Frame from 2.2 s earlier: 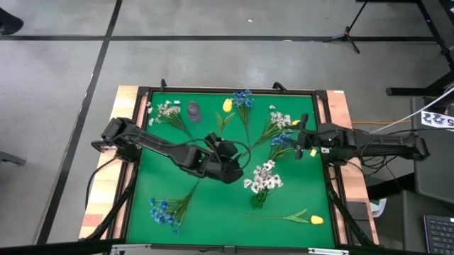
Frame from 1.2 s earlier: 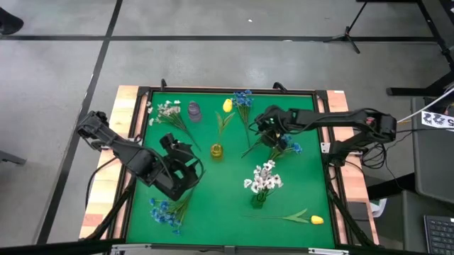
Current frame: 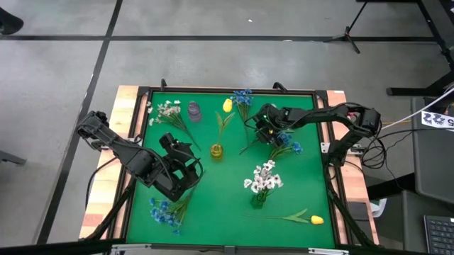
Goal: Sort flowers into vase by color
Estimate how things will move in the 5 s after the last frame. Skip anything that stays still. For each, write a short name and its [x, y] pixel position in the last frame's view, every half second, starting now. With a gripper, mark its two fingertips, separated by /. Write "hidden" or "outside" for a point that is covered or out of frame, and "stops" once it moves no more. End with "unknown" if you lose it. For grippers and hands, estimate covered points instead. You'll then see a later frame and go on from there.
white flower bunch: [271, 128] [271, 127] [272, 125] [280, 115] [291, 97] [287, 99] [273, 114] [261, 127] [261, 130] stops
robot's left gripper: [191, 144]/[200, 157] [192, 144]/[200, 157] [192, 145]/[200, 157] [192, 145]/[200, 158] [196, 147]/[204, 160] [212, 153]/[218, 167] [220, 156]/[224, 170] [225, 149]/[228, 164] [233, 150]/[234, 163] [239, 153]/[240, 166] [241, 159]/[241, 171]
robot's right gripper: [259, 138]/[255, 131] [258, 139]/[254, 133] [258, 133]/[258, 132] [265, 124]/[264, 123] [274, 105]/[274, 104] [265, 110]/[265, 110] [249, 142]/[248, 141] [239, 142]/[238, 142] [241, 155]/[240, 155] stops

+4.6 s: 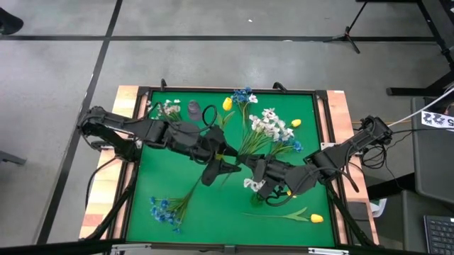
white flower bunch: [260, 132] [260, 132] [261, 135] [260, 130] [256, 112] [229, 101] [202, 147] [198, 198] [229, 228] [243, 211] [244, 191]
robot's left gripper: [241, 155]/[240, 169] [241, 159]/[241, 169] [241, 162]/[241, 165] [242, 159]/[242, 160] [244, 140]/[245, 140] [219, 118]/[220, 119] [213, 160]/[213, 161] [225, 193]/[225, 194] [246, 216]/[246, 217] [256, 201]/[256, 202] [258, 193]/[258, 193]
robot's right gripper: [238, 157]/[238, 157] [238, 157]/[238, 157] [238, 158]/[237, 158] [240, 156]/[237, 156] [246, 149]/[242, 149] [282, 140]/[283, 131] [307, 135]/[309, 122] [302, 150]/[303, 137] [300, 152]/[300, 139] stops

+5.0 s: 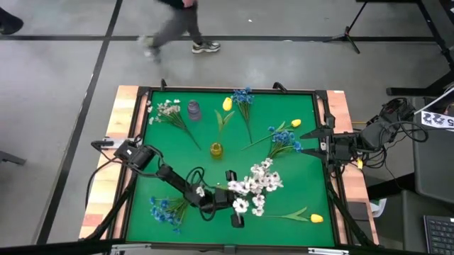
white flower bunch: [244, 191] [249, 188] [255, 185] [260, 184] [262, 183] [264, 182] [261, 185] [258, 189] [254, 190] [253, 193] [255, 199]
robot's left gripper: [258, 192]/[258, 193] [260, 190]/[260, 191] [262, 190]/[262, 190] [263, 190]/[263, 191] [265, 188]/[265, 188] [264, 187]/[265, 190] [263, 184]/[266, 194] [257, 183]/[262, 198] [236, 174]/[242, 188] [204, 152]/[214, 162] [180, 137]/[193, 140]

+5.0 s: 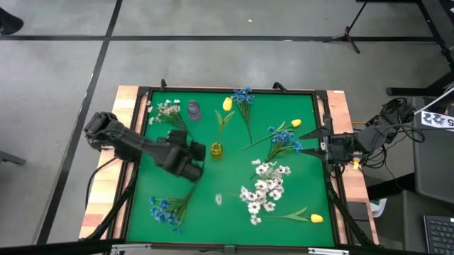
white flower bunch: [172, 118] [172, 118] [172, 118] [172, 118] [172, 118] [172, 118] [175, 116] [179, 114] [177, 107] [173, 99] [168, 111]
robot's left gripper: [180, 137]/[193, 140] [178, 122]/[191, 122] [187, 137]/[197, 133] [186, 135]/[193, 130] [188, 134]/[194, 131] [189, 138]/[195, 134] [191, 136]/[193, 135] [194, 135]/[194, 135] [190, 132]/[190, 132] [188, 125]/[188, 125] [191, 116]/[191, 116]

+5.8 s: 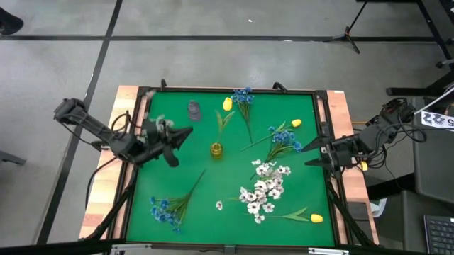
white flower bunch: [160, 130] [177, 143] [177, 142] [172, 147] [172, 148] [172, 148] [172, 148] [172, 148] [172, 148] [158, 154] [165, 137]
robot's left gripper: [193, 129]/[193, 129] [195, 135]/[195, 135] [193, 137]/[193, 137] [193, 145]/[195, 148] [194, 155]/[197, 166] [187, 168]/[186, 177] [184, 175]/[180, 184] [183, 170]/[178, 177] [181, 171]/[176, 178] [179, 173]/[178, 174] [183, 164]/[183, 164]

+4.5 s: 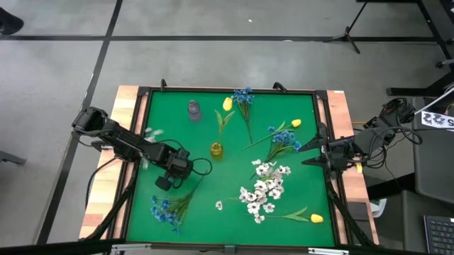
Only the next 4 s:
white flower bunch: [158, 154] [165, 137] [172, 120] [183, 124] [194, 127] [220, 139] [234, 176] [223, 139] [226, 129]
robot's left gripper: [179, 173]/[178, 174] [183, 164]/[183, 164] [198, 143]/[198, 143] [200, 128]/[200, 128] [217, 150]/[217, 150] [223, 176]/[223, 176] [206, 187]/[206, 187] [231, 143]/[231, 143] [241, 141]/[241, 141]
robot's right gripper: [302, 164]/[298, 152] [302, 164]/[298, 152] [302, 164]/[298, 152] [301, 163]/[298, 151] [300, 160]/[298, 148] [300, 160]/[298, 148] [300, 160]/[298, 147] [296, 151]/[297, 137] [256, 171]/[257, 164]

